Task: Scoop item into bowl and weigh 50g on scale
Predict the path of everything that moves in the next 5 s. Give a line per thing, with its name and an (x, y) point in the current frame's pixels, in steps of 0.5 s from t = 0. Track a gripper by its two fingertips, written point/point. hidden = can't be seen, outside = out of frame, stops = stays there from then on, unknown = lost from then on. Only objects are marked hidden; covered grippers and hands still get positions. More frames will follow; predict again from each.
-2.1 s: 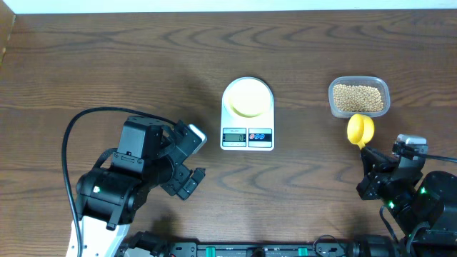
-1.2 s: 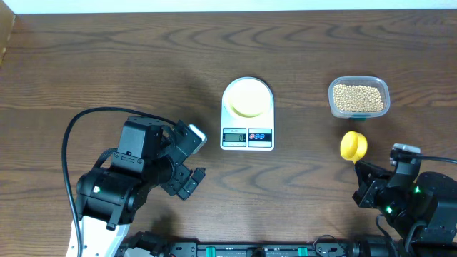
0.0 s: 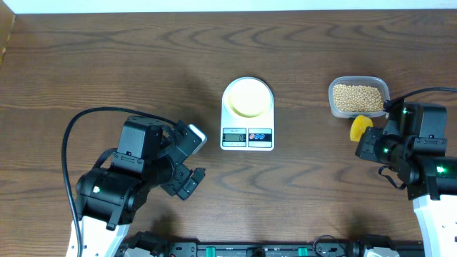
yellow measuring scoop: (361, 129) (365, 124) (378, 113) (385, 94) (380, 93) (368, 94) (365, 95) (364, 97) (364, 97) (368, 99) (372, 101)
robot's right gripper: (364, 137)/(364, 137) (364, 131)/(364, 131) (376, 126)/(376, 126) (378, 102)/(378, 102) (369, 101)/(369, 101) (355, 105)/(355, 105) (356, 109)/(356, 109) (354, 113)/(354, 113) (352, 114)/(352, 114) (360, 115)/(360, 115) (371, 114)/(371, 114)

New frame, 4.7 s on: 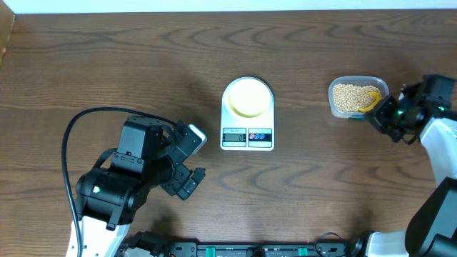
yellow measuring scoop: (370, 101) (373, 101) (374, 101) (374, 99) (374, 97) (368, 91) (353, 88) (326, 85) (295, 84) (270, 89) (255, 91)
robot's right gripper: (367, 115)/(367, 115) (371, 113)/(371, 113) (371, 113)/(371, 113) (378, 111)/(378, 111) (376, 108)/(376, 108) (371, 104)/(371, 104) (360, 102)/(360, 102) (332, 99)/(332, 99) (300, 98)/(300, 98) (276, 102)/(276, 102) (262, 107)/(262, 107)

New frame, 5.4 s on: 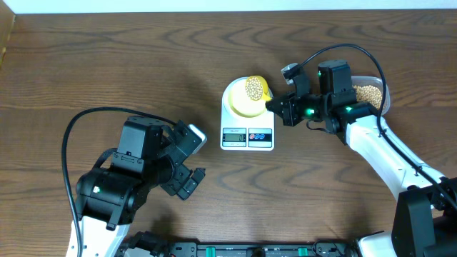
yellow measuring scoop: (257, 89) (257, 89) (255, 90) (255, 90) (255, 89) (254, 88) (253, 87) (250, 87) (266, 82) (338, 76) (354, 86)
robot's right gripper: (267, 104)/(267, 104) (265, 104)/(265, 104) (265, 105)/(265, 105) (267, 103)/(267, 103) (264, 105)/(264, 105) (264, 103)/(264, 103) (265, 100)/(265, 100) (261, 103)/(261, 103) (272, 90)/(272, 90) (359, 94)/(359, 94) (363, 102)/(363, 102)

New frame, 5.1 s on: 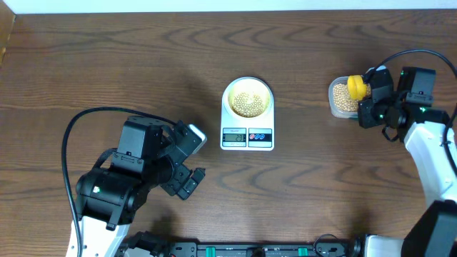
yellow measuring scoop: (358, 89) (359, 96) (351, 101) (350, 99) (353, 96) (352, 92) (351, 89) (303, 85) (273, 81) (256, 90) (249, 93)
robot's right gripper: (361, 104)/(361, 104) (362, 111)/(362, 111) (353, 117)/(353, 117) (346, 121)/(346, 121) (355, 117)/(355, 117) (361, 113)/(361, 113) (345, 110)/(345, 110) (303, 107)/(303, 107) (276, 104)/(276, 104) (260, 113)/(260, 113) (258, 114)/(258, 114)

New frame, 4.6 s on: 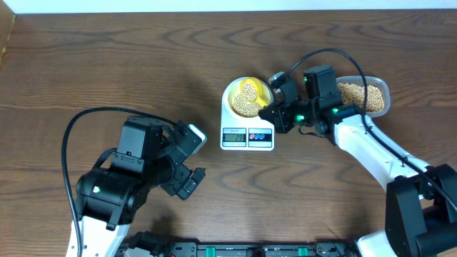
yellow measuring scoop: (252, 91) (248, 94) (251, 89) (254, 85) (256, 86) (257, 86) (256, 87) (317, 85) (371, 96) (370, 94) (367, 91)
robot's right gripper: (259, 113)/(259, 113) (259, 113)/(259, 113) (262, 111)/(262, 111) (267, 104)/(267, 104) (270, 107)/(270, 107) (271, 106)/(271, 106) (272, 106)/(272, 106) (330, 107)/(330, 107) (377, 113)/(377, 113) (377, 118)/(377, 118) (372, 115)/(372, 115)

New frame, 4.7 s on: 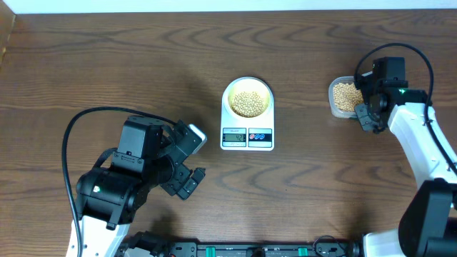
yellow measuring scoop: (370, 93) (365, 90) (359, 87) (357, 87) (355, 90) (355, 92) (363, 94) (368, 84) (331, 77) (280, 78) (254, 85)
robot's right gripper: (375, 113)/(375, 113) (369, 115)/(369, 115) (355, 111)/(355, 111) (365, 103)/(365, 103) (360, 112)/(360, 112) (348, 116)/(348, 116) (366, 112)/(366, 112) (370, 105)/(370, 105) (337, 96)/(337, 96) (282, 98)/(282, 98) (262, 105)/(262, 105)

